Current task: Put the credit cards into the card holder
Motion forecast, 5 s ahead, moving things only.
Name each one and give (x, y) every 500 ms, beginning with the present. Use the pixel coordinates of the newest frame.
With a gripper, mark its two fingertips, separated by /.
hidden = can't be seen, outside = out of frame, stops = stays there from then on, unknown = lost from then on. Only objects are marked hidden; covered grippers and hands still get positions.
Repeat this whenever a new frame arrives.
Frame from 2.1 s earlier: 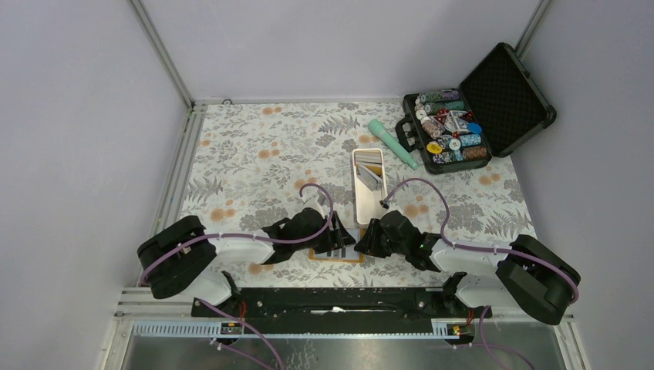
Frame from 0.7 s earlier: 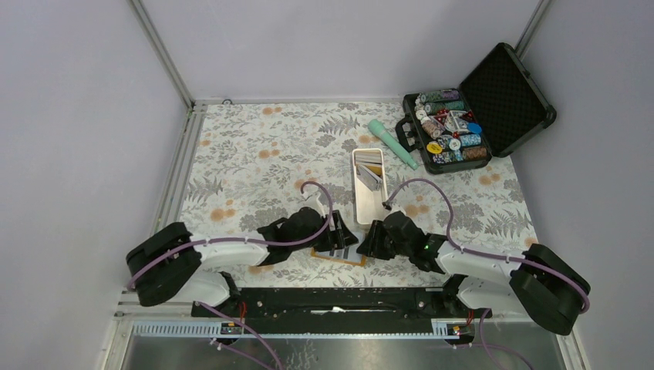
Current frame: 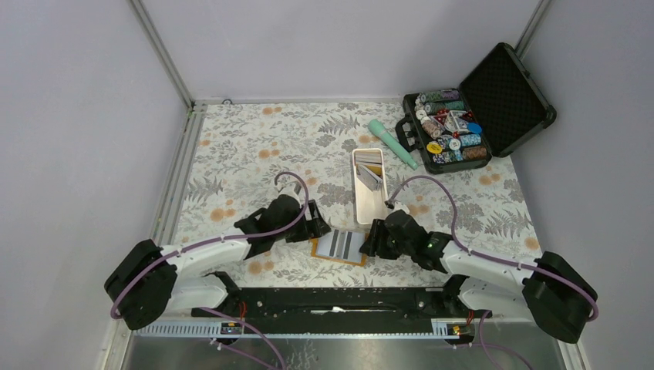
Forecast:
orange card holder: (339, 245) (339, 245) (339, 245) (339, 245) (341, 246) (343, 246) (348, 247) (350, 249) (356, 251) stops
robot's left gripper: (309, 232)/(329, 228) (299, 238)/(316, 234) (309, 235)/(316, 233) (310, 237)/(316, 235) (310, 239)/(313, 238) (313, 240)/(314, 239) (324, 239)/(325, 238) (329, 238)/(330, 238) (340, 237)/(341, 236) stops
robot's right gripper: (361, 249)/(372, 251) (356, 248)/(367, 250) (355, 248)/(366, 249) (355, 248)/(366, 249) (355, 248)/(366, 249) (355, 247)/(366, 249) (359, 245)/(372, 246) (357, 241)/(367, 242) (361, 243)/(372, 245) (369, 247)/(381, 249) (377, 243)/(390, 245)

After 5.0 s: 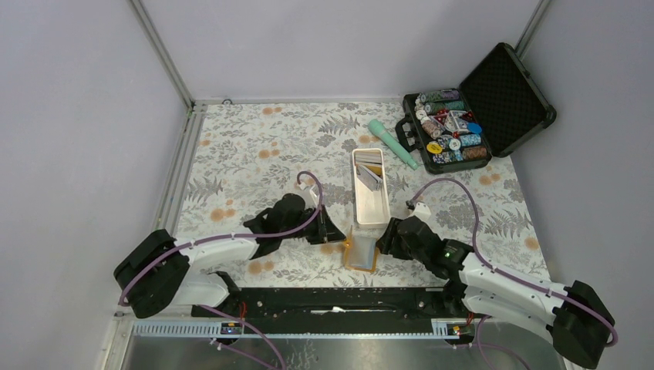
orange card holder: (361, 251) (364, 254) (367, 256) (367, 256) (367, 256) (366, 256) (365, 255) (364, 250) (364, 245) (364, 243) (357, 235)
robot's left gripper: (345, 237)/(346, 237) (352, 239)/(353, 239) (363, 246)/(370, 246) (368, 255)/(377, 254) (368, 256)/(377, 255) (367, 256)/(376, 255) (363, 253)/(374, 253) (340, 242)/(355, 240) (353, 248)/(360, 244) (357, 246)/(358, 245) (353, 243)/(355, 242)
robot's right gripper: (377, 243)/(390, 246) (373, 246)/(385, 250) (375, 247)/(383, 250) (380, 244)/(389, 248) (379, 243)/(391, 247) (373, 250)/(382, 253) (374, 250)/(374, 250) (374, 245)/(374, 245) (374, 240)/(374, 240) stops

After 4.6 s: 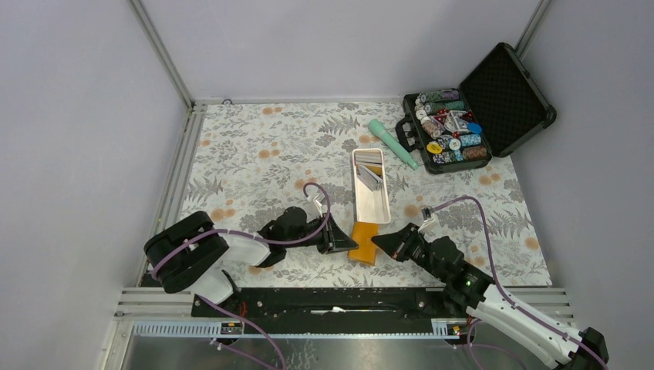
orange card holder: (364, 242) (354, 232) (344, 221) (339, 217) (337, 216) (337, 215) (337, 214) (337, 214) (338, 213) (340, 215) (341, 218)
robot's left gripper: (357, 246)/(358, 245) (351, 240)/(353, 239) (334, 225)/(335, 224) (330, 222)/(331, 221) (330, 221)/(331, 220) (330, 220)/(331, 218) (330, 219)/(331, 217) (329, 219)/(330, 217) (330, 218)/(331, 217) (331, 220)/(332, 220) (333, 223)/(333, 223)
robot's right gripper: (373, 238)/(373, 238) (372, 237)/(379, 237) (369, 231)/(378, 227) (360, 219)/(366, 216) (355, 216)/(360, 214) (352, 216)/(356, 214) (359, 209)/(360, 209) (367, 213)/(377, 212) (359, 212)/(370, 210) (353, 219)/(359, 217) (353, 216)/(354, 215)

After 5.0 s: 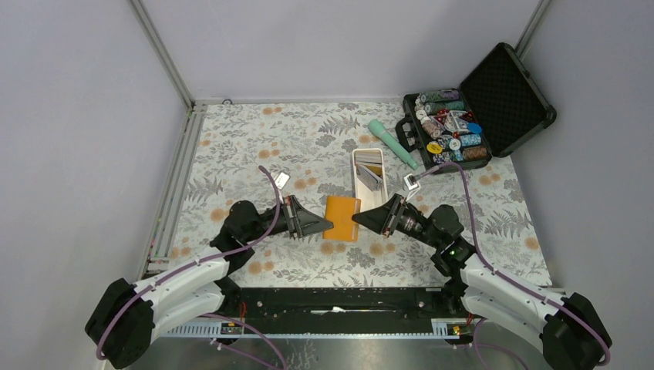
robot's left gripper: (333, 223)/(333, 224) (334, 224)/(337, 225) (338, 223)/(336, 226) (340, 228)/(340, 229) (331, 219)/(333, 219) (336, 215)/(337, 215) (337, 212)/(338, 211) (339, 216)/(339, 215) (343, 218)/(343, 217) (340, 223)/(340, 222) (339, 224)/(340, 223)
robot's right gripper: (352, 216)/(354, 215) (353, 214)/(353, 214) (353, 214)/(353, 213) (352, 217)/(351, 216) (357, 217)/(362, 211) (357, 216)/(365, 210) (364, 217)/(373, 206) (361, 213)/(369, 204) (364, 206)/(364, 206) (372, 199)/(372, 199) (357, 211)/(363, 204)

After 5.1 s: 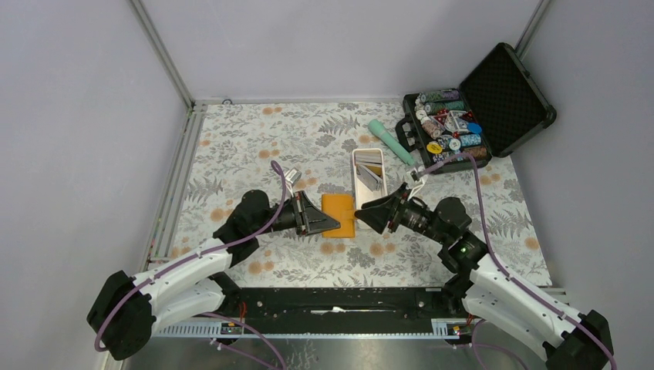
robot's right gripper: (355, 212)/(362, 205) (349, 213)/(350, 213) (349, 212)/(349, 212) (352, 209)/(354, 207) (352, 217)/(360, 212) (349, 219)/(351, 216) (353, 217)/(358, 211) (348, 217)/(353, 212) (347, 217)/(349, 214) (349, 215)/(350, 214) (344, 215)/(344, 215)

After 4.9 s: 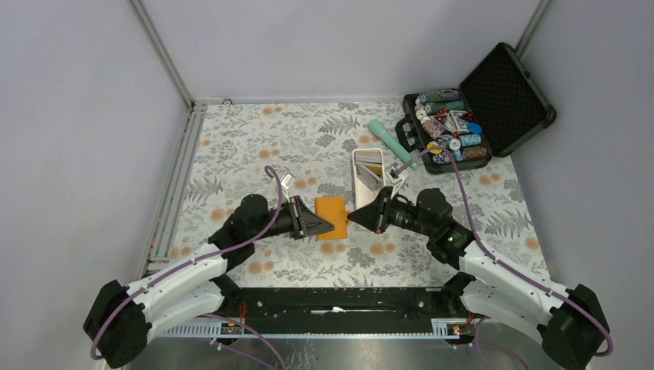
orange card holder: (331, 218) (327, 219) (325, 221) (325, 214) (321, 208) stops
robot's left gripper: (332, 226)/(333, 225) (326, 227)/(328, 226) (327, 227)/(329, 226) (325, 223)/(327, 221) (322, 216)/(324, 215) (321, 215)/(322, 214) stops
robot's right gripper: (348, 215)/(348, 215) (341, 215)/(341, 215) (342, 216)/(342, 216) (339, 219)/(348, 211) (348, 212)/(363, 203) (344, 216)/(350, 209) (339, 215)/(343, 210) (336, 214)/(338, 211) (334, 213)/(335, 212) (334, 206)/(334, 206) (337, 205)/(337, 205)

